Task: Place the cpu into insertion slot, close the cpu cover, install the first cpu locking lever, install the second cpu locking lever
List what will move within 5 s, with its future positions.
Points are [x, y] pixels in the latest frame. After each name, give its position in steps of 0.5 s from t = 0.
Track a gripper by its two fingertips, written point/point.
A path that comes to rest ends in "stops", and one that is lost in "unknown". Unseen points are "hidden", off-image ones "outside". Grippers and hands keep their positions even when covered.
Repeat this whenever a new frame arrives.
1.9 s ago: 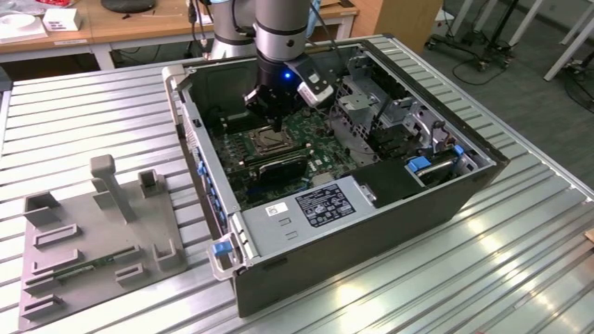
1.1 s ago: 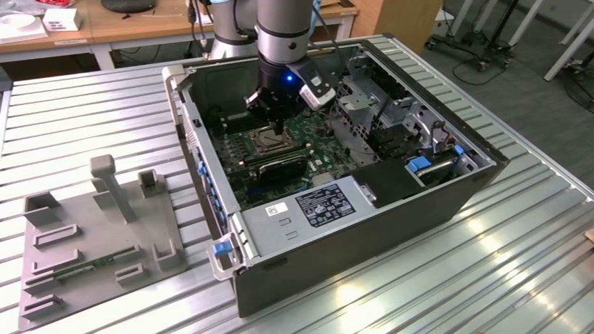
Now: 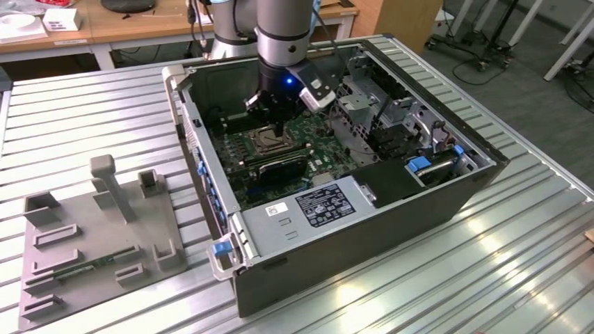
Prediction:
gripper: [280, 135]/[279, 135] [279, 136]/[279, 136] [279, 136]/[279, 136] [279, 136]/[279, 136] [278, 137]/[278, 137] [275, 139]/[275, 139] [274, 140]/[274, 140] [273, 143]/[273, 143] [272, 146]/[272, 146] stops

